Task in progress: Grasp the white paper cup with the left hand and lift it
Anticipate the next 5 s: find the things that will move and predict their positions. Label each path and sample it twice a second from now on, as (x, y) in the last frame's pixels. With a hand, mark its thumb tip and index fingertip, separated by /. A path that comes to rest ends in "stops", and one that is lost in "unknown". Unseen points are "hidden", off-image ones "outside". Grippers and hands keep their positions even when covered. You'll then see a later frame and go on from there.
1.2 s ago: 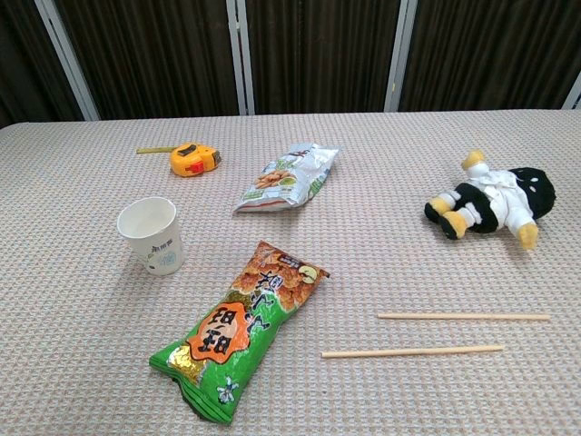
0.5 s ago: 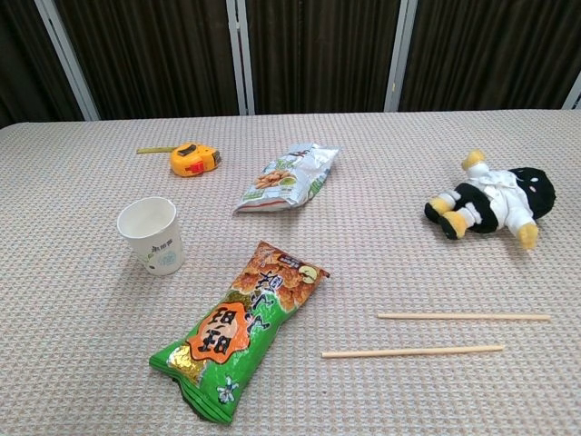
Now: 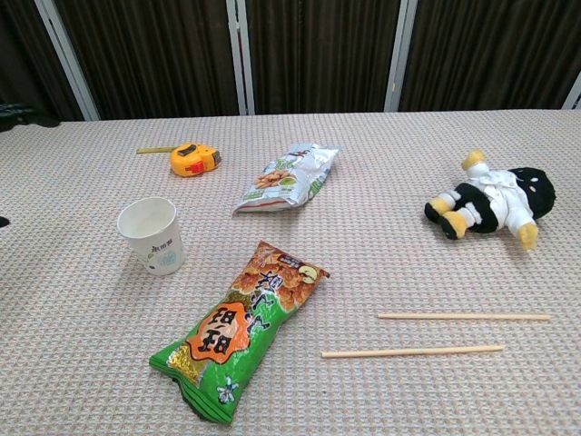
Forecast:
white paper cup: (153, 236) (153, 236) (150, 239) (162, 240) (169, 239) (153, 237) (153, 238) (160, 234) (174, 240) (137, 245) (131, 257)
left robot hand: (5, 222)/(56, 123) (104, 243)/(154, 164) (142, 245)/(163, 206) (154, 243)/(162, 211) (151, 247)/(165, 203) (132, 258)/(160, 201) (154, 267)/(179, 220) (176, 252)/(182, 211) (188, 253)/(189, 209) (145, 263)/(158, 193) (76, 243)/(90, 146)

